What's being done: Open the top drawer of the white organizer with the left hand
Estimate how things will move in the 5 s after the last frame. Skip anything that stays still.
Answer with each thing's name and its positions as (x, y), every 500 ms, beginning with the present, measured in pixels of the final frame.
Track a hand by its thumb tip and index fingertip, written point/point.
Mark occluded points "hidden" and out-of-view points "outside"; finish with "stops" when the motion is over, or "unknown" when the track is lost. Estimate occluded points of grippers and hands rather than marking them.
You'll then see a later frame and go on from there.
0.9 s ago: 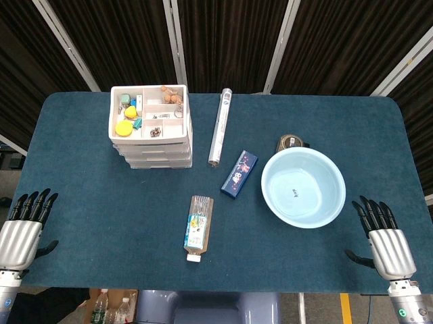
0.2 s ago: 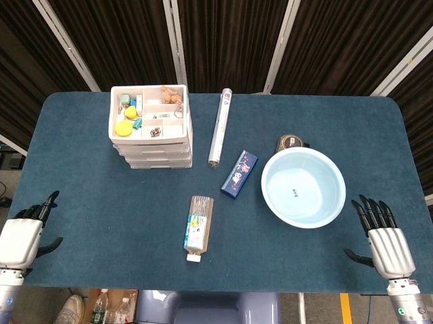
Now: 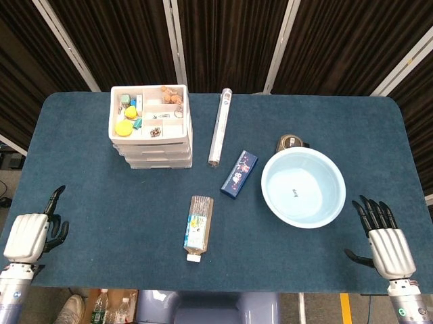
left hand: (67, 222)/(64, 186) (117, 200)/(111, 171) (150, 182)/(145, 157) (156, 178)/(155, 157) (158, 175)/(157, 154) (161, 171)/(160, 152) (166, 169)/(167, 153) (171, 171)/(173, 157) (170, 179)/(175, 163) (164, 178)/(171, 161) (149, 168)/(156, 151)

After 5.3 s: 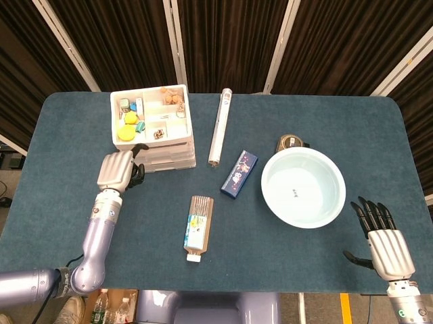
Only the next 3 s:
translucent top drawer: (154, 130) (156, 132) (160, 146) (163, 153) (165, 159) stops
left hand: (142, 165)/(148, 148) (143, 169)/(148, 157) (150, 182)/(157, 173) (155, 191)/(162, 181) (159, 201)/(165, 180) (149, 210)/(152, 168) (133, 215)/(133, 165)

